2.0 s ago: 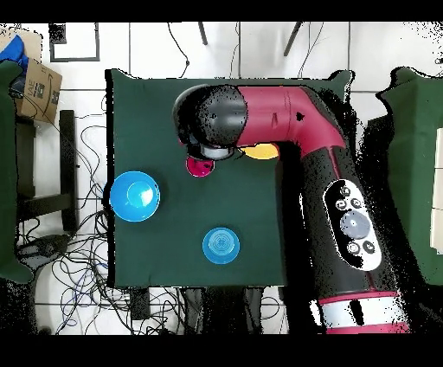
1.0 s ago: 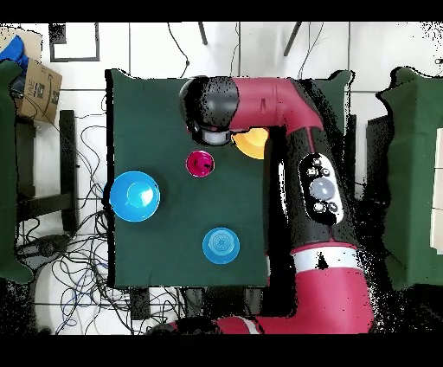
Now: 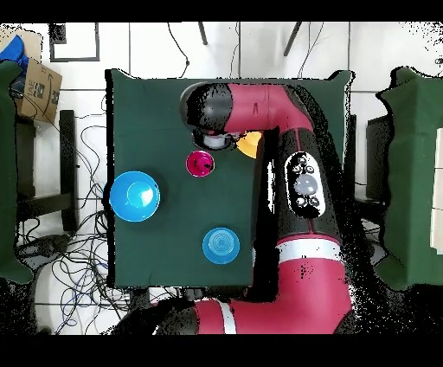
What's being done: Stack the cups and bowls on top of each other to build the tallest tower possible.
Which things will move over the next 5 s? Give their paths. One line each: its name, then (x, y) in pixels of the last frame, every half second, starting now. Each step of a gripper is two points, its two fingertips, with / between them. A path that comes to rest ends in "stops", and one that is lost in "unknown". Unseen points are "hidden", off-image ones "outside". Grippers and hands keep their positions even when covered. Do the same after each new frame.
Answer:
gripper: (214, 135)/(229, 136) (220, 138)/(235, 140) (225, 143)/(239, 145) (225, 145)/(239, 147) (225, 140)/(238, 141) (223, 136)/(236, 138) (222, 134)/(235, 136) (220, 131)/(233, 132) (220, 129)/(233, 130) (225, 125)/(238, 127) (234, 119)/(247, 120)

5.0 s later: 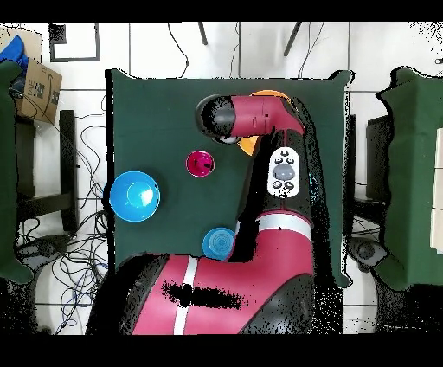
orange bowl: (269, 124) (274, 123) (274, 123) (274, 123) (275, 123) (276, 123) (274, 125) (273, 133) (279, 131) (270, 132) (243, 140)
gripper: (237, 117)/(250, 118) (239, 116)/(252, 118) (233, 122)/(246, 124) (240, 124)/(240, 124) (243, 121)/(243, 121) (243, 120)/(243, 120) (240, 122)/(240, 122) (246, 123)/(246, 123) (249, 118)/(249, 118) (231, 121)/(231, 121) (207, 129)/(207, 129)

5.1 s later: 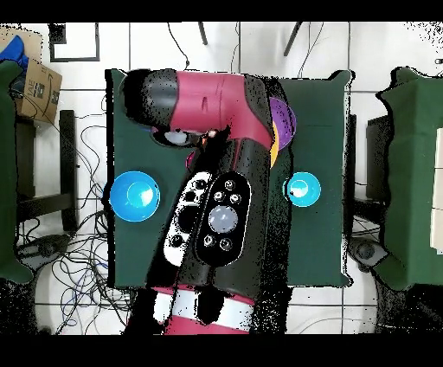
orange bowl: (237, 141) (230, 152) (230, 156) (225, 159) (219, 161) (217, 164) (216, 166) (210, 169) (199, 174) (190, 179) (193, 179)
gripper: (209, 128)/(209, 128) (203, 137)/(203, 137) (203, 139)/(203, 139) (193, 141)/(193, 141) (185, 143)/(185, 143) (188, 144)/(188, 144) (190, 146)/(190, 146) (184, 152)/(184, 152) (171, 156)/(171, 156) (165, 157)/(165, 157) (168, 158)/(168, 158)

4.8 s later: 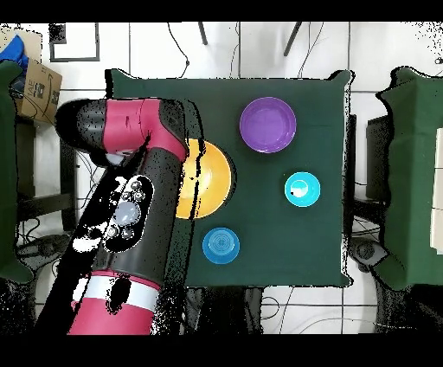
orange bowl: (192, 179) (194, 180) (195, 179) (201, 179) (206, 179) (206, 179) (206, 179) (206, 179) (205, 181) (204, 186) (204, 187)
gripper: (166, 158)/(166, 158) (171, 157)/(171, 157) (176, 154)/(176, 154) (182, 154)/(182, 154) (184, 155)/(184, 155) (184, 155)/(184, 155) (184, 155)/(184, 155) (184, 155)/(184, 155) (183, 153)/(187, 157) (182, 151)/(192, 159) (184, 151)/(194, 159)

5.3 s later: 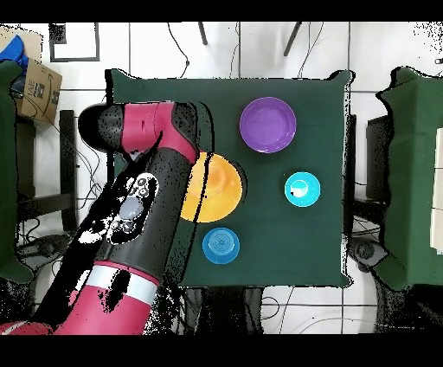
orange bowl: (204, 187) (203, 185) (203, 183) (207, 177) (208, 176) (206, 177) (201, 175) (193, 171) stops
gripper: (184, 150)/(194, 158) (183, 149)/(193, 157) (188, 153)/(188, 153) (188, 153)/(188, 153) (187, 153)/(187, 153) (186, 153)/(186, 153) (183, 153)/(183, 153) (172, 148)/(172, 148) stops

